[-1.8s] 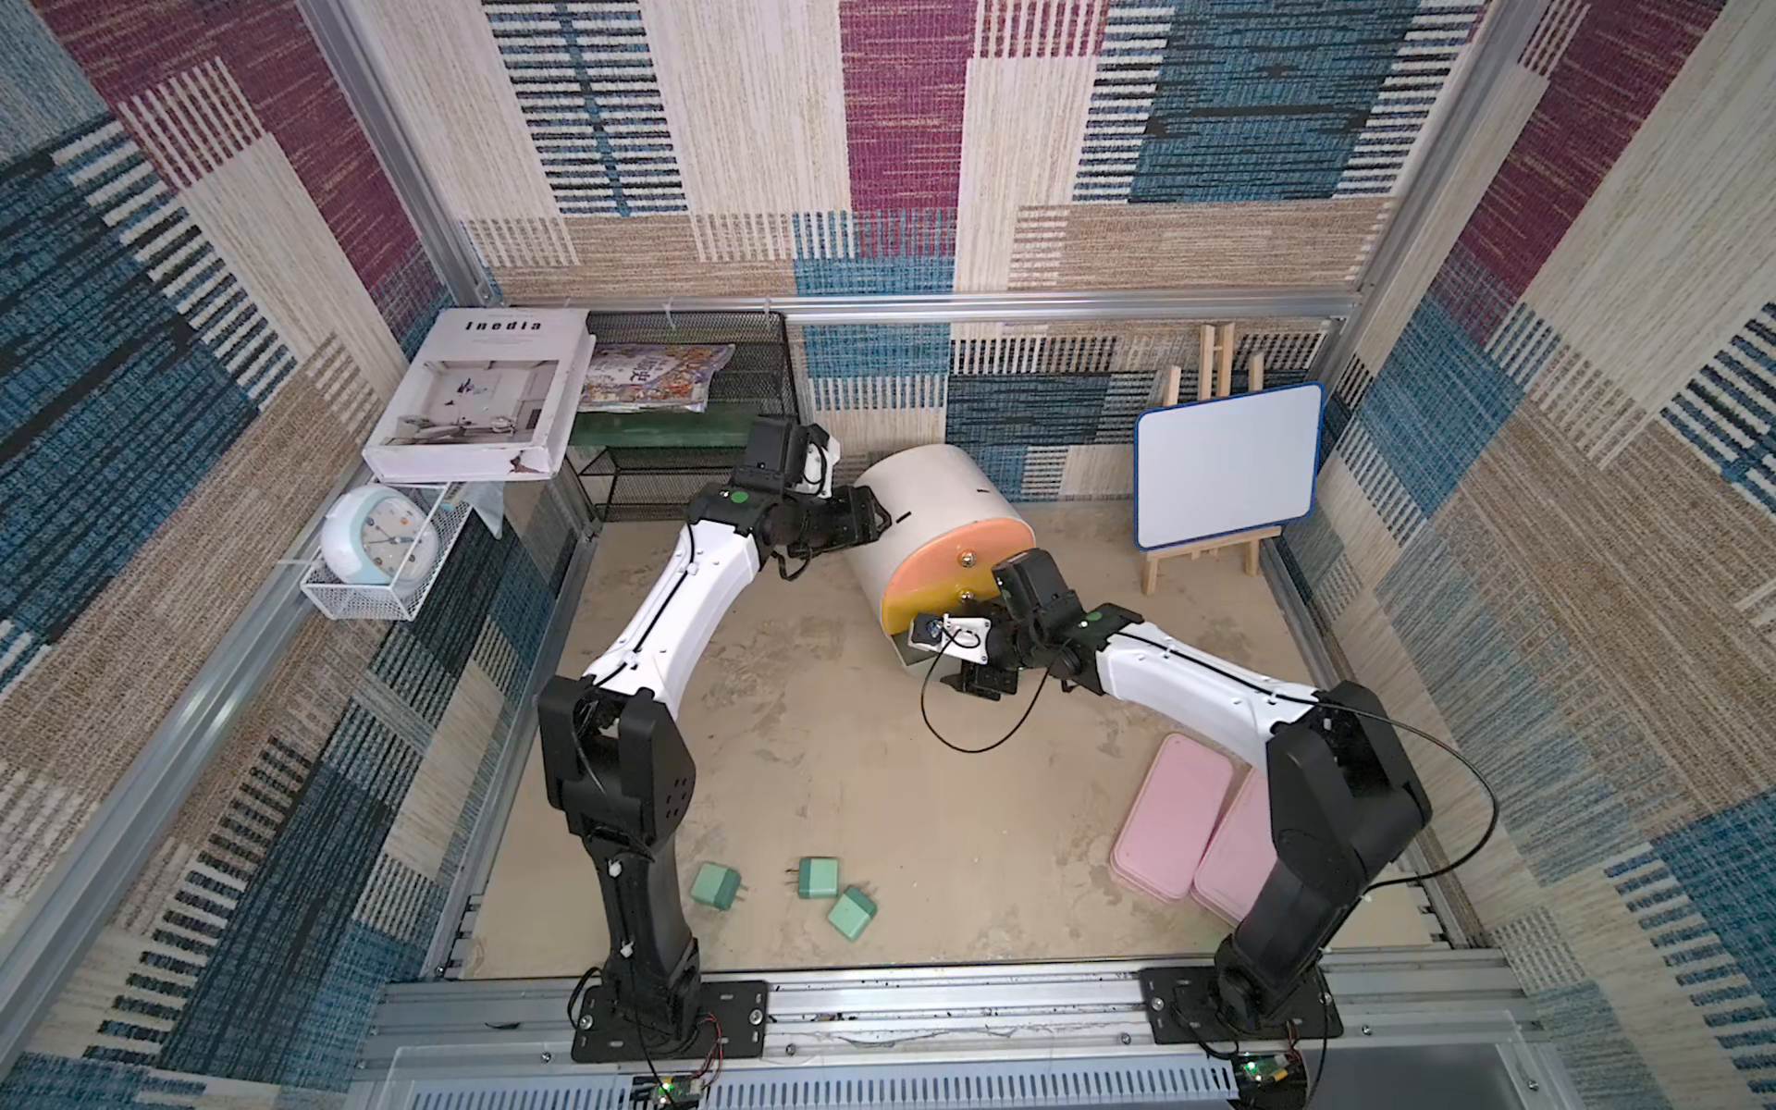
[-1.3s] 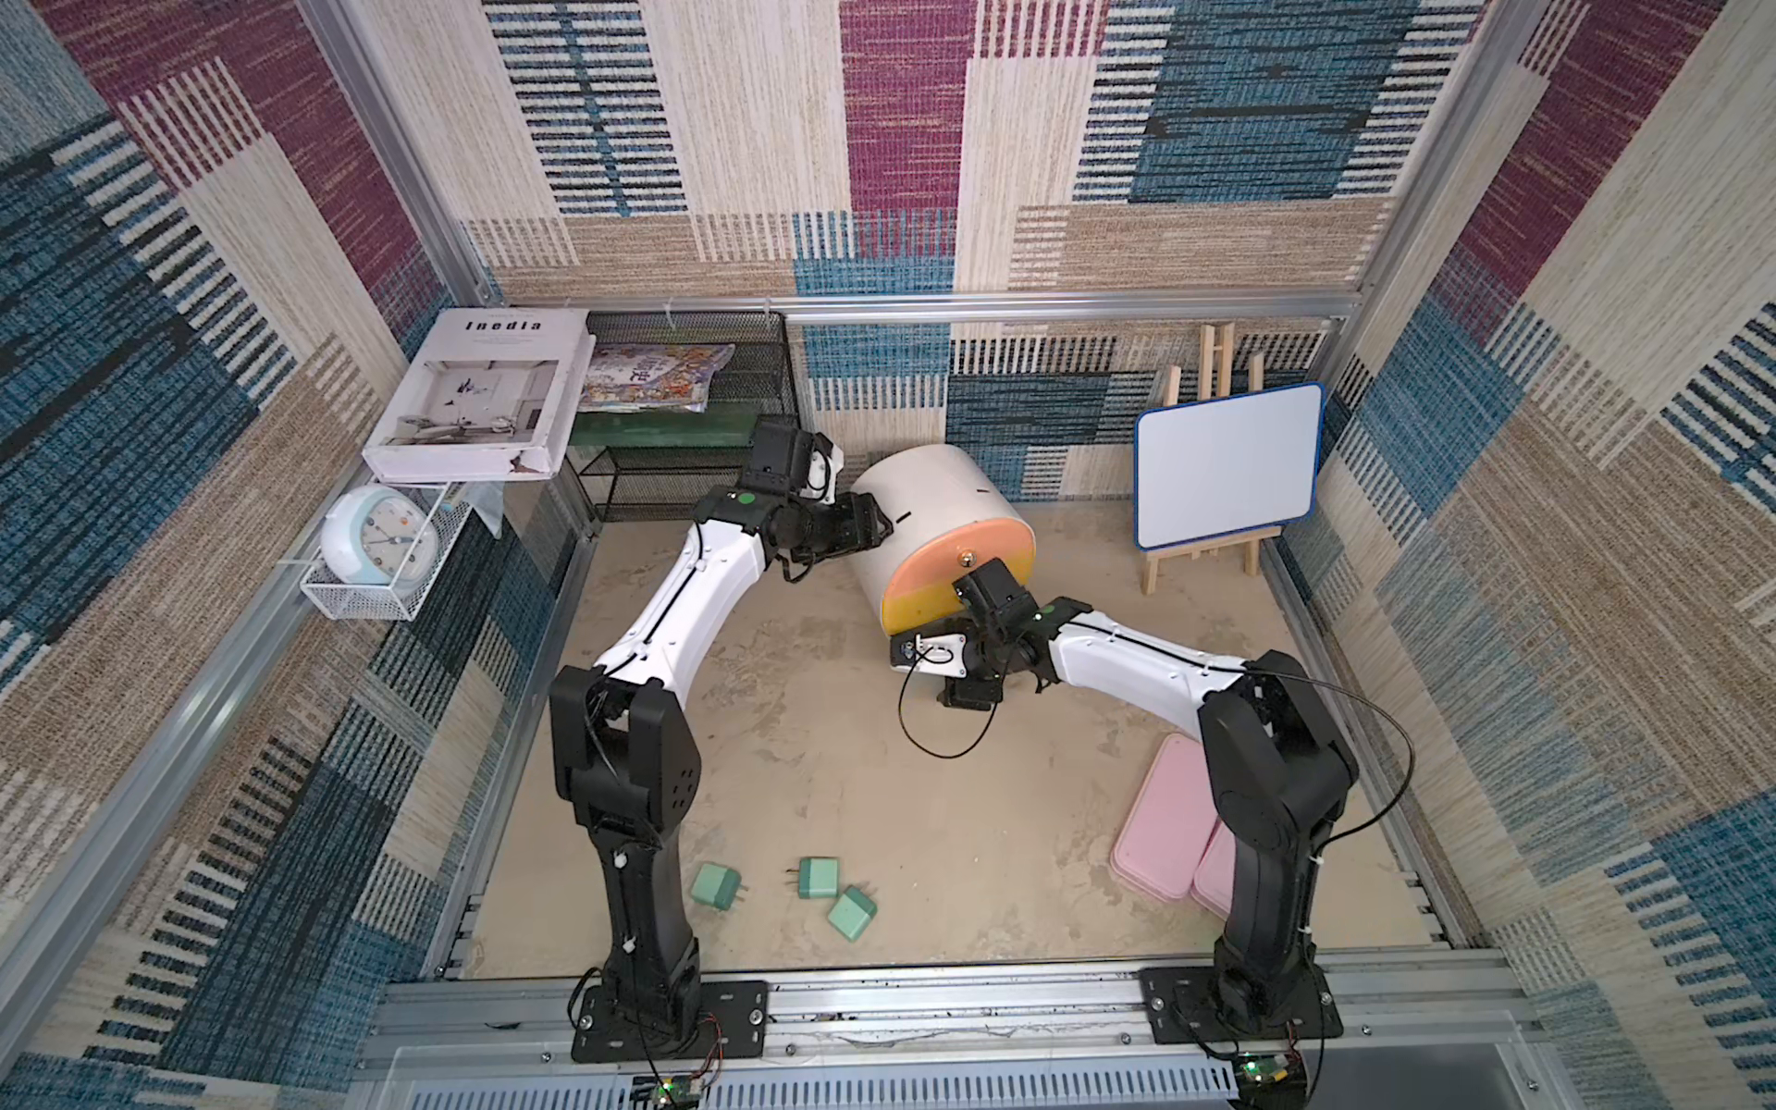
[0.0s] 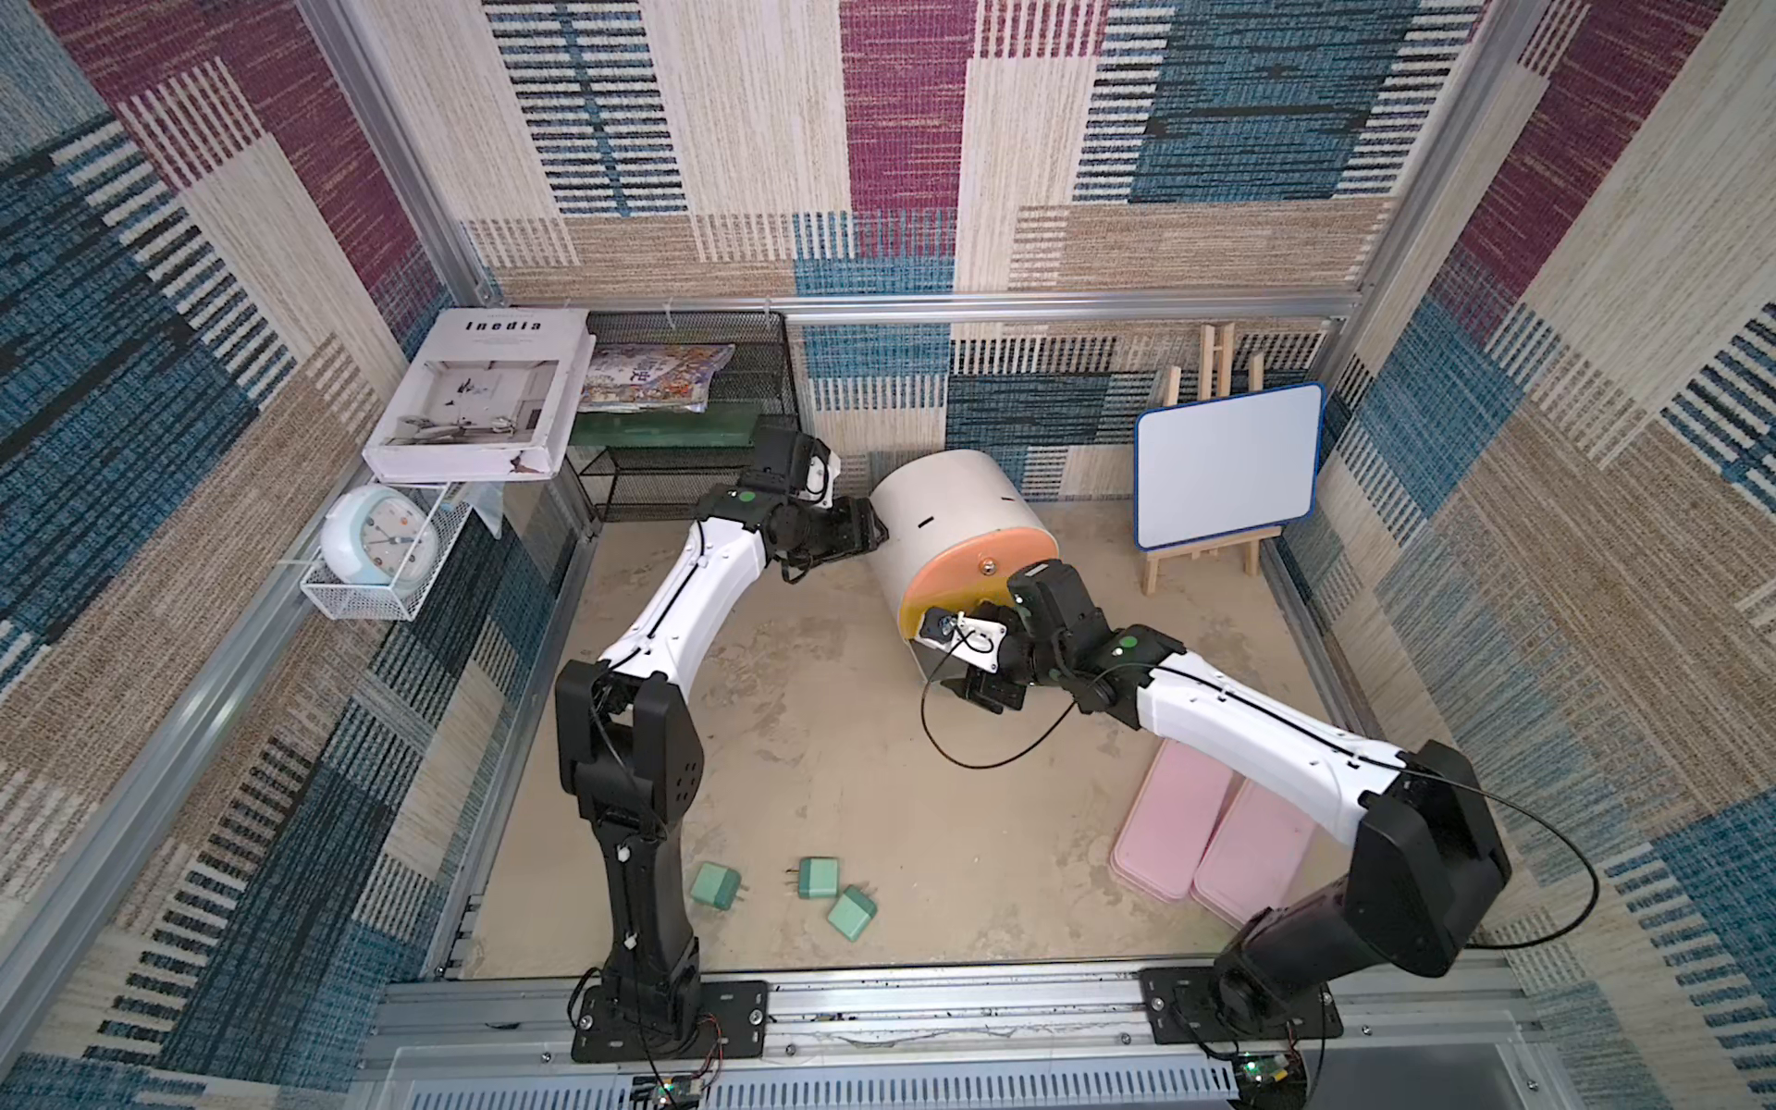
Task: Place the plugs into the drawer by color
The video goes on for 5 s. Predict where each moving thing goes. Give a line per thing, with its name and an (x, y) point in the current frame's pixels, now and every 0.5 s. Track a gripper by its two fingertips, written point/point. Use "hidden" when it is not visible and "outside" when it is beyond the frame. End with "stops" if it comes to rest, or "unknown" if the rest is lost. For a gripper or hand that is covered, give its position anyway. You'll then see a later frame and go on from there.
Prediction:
robot's right gripper: (942, 684)/(956, 634) (865, 818)/(891, 783) (834, 906)/(860, 861) (821, 940)/(849, 886) (887, 895)/(914, 853) (897, 872)/(930, 829) (919, 882)/(954, 842) (917, 877)/(948, 842) (918, 876)/(948, 843) (919, 879)/(952, 844) (923, 864)/(945, 842)

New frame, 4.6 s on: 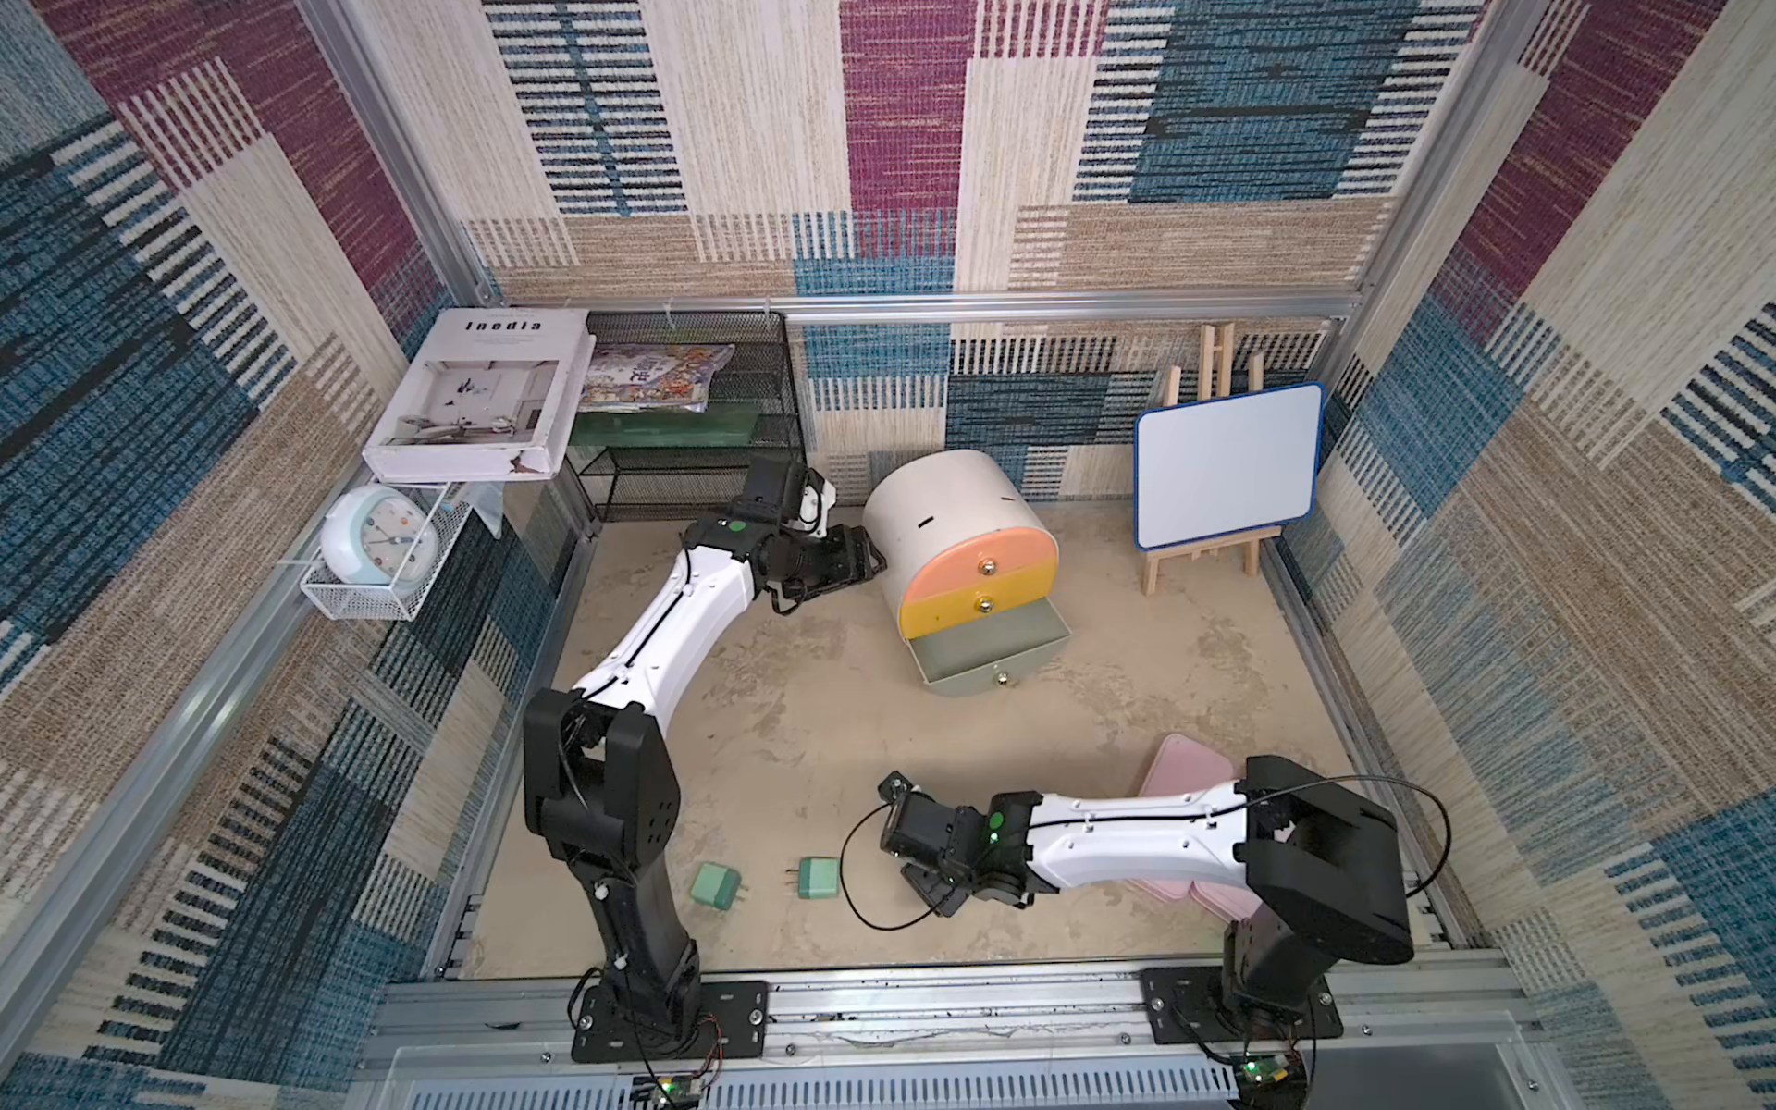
robot's right gripper: (921, 879)/(953, 845) (923, 856)/(949, 831) (938, 689)/(968, 671) (931, 661)/(960, 645) (922, 662)/(949, 647) (915, 670)/(943, 654) (915, 667)/(951, 643) (810, 882)/(826, 828) (802, 895)/(814, 842) (808, 888)/(815, 853) (820, 889)/(828, 855)

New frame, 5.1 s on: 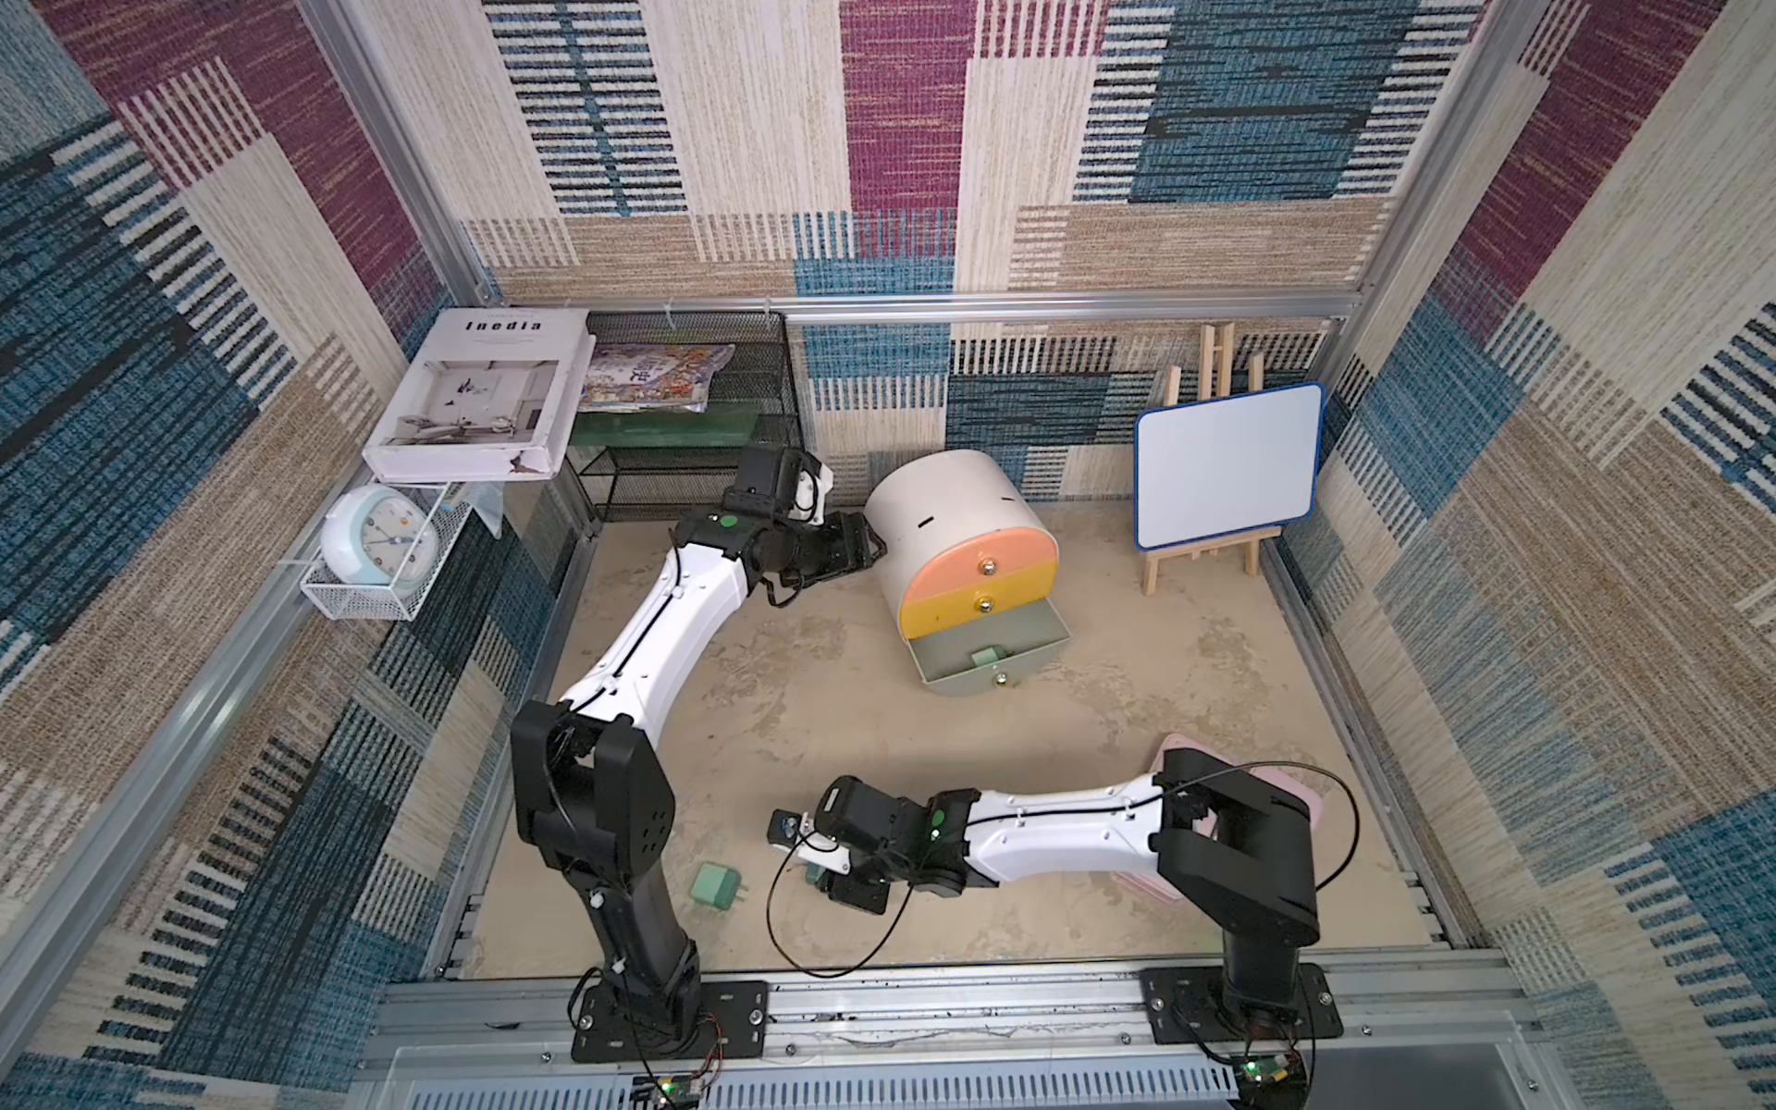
green plug: (821, 871) (873, 773) (925, 675) (932, 652) hidden hidden (980, 655) (980, 655) (980, 655) (980, 655) hidden
green plug: (716, 885) (716, 885) (716, 885) (716, 885) (716, 885) (716, 885) (716, 885) (716, 885) (719, 882) (800, 794) (935, 658)
robot's right gripper: (822, 884)/(830, 852) (898, 733)/(918, 711) (927, 664)/(951, 647) (920, 660)/(943, 644) (917, 665)/(943, 645) (894, 685)/(920, 659) (728, 867)/(739, 821) (698, 897)/(705, 844) (713, 895)/(719, 852) (786, 798)/(799, 767) (923, 669)/(946, 650)

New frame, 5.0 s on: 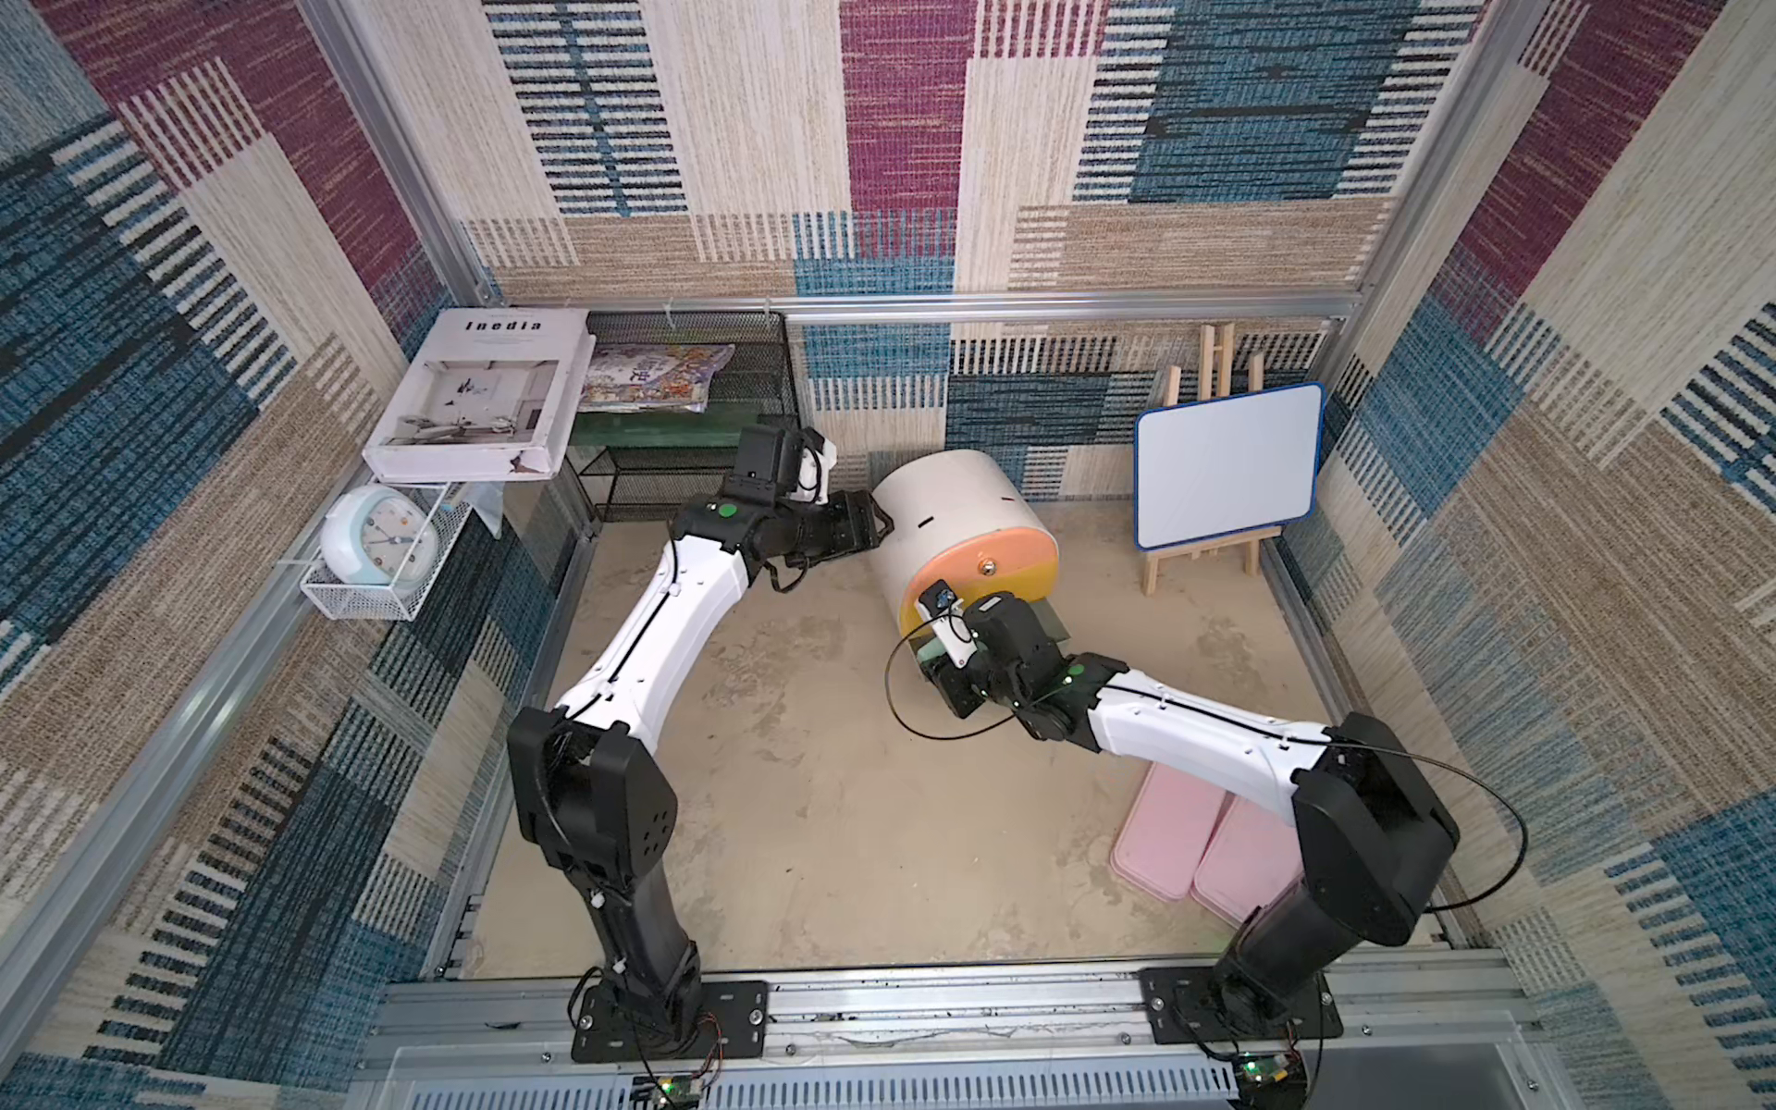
robot's left gripper: (847, 539)/(891, 525) (872, 528)/(916, 516) (875, 532)/(919, 519) (875, 534)/(919, 524) (877, 541)/(920, 531) (877, 468)/(924, 464) (893, 438)/(946, 450) (906, 462)/(952, 472) (907, 466)/(950, 475) (907, 467)/(949, 475) (880, 450)/(930, 450)
robot's right gripper: (923, 669)/(946, 650) (923, 660)/(945, 645) (913, 665)/(943, 644) (973, 695)/(1007, 674) (984, 699)/(1014, 689) (972, 677)/(1002, 668) (975, 688)/(1004, 679) (965, 676)/(995, 667) (955, 646)/(982, 640) (953, 633)/(976, 628) (991, 585)/(1022, 576)

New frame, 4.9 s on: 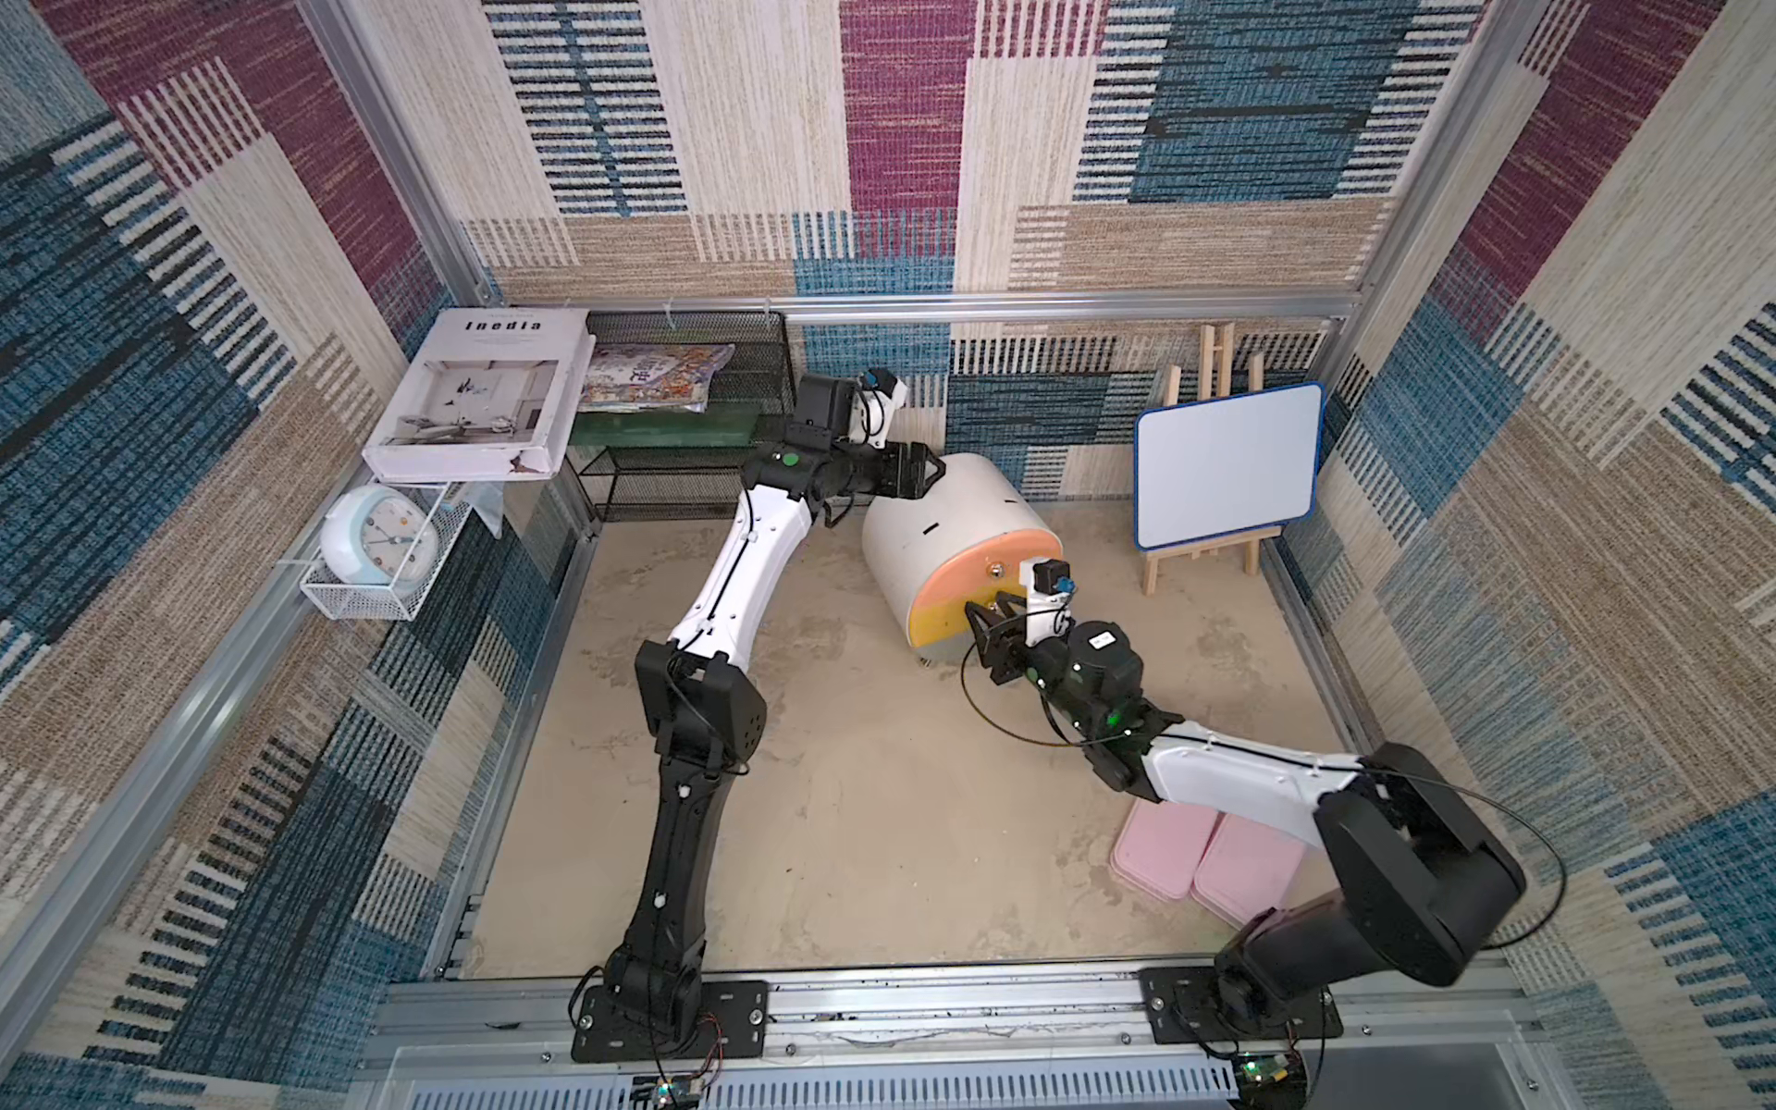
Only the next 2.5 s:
robot's left gripper: (897, 462)/(942, 466) (856, 521)/(908, 509) (885, 541)/(931, 523) (869, 541)/(916, 528) (757, 652)/(821, 659) (694, 684)/(756, 687)
robot's right gripper: (970, 604)/(1000, 595) (1049, 522)/(1080, 520) (1020, 548)/(1034, 544) (1024, 545)/(1047, 538) (1142, 659)/(1204, 658) (1167, 665)/(1232, 668)

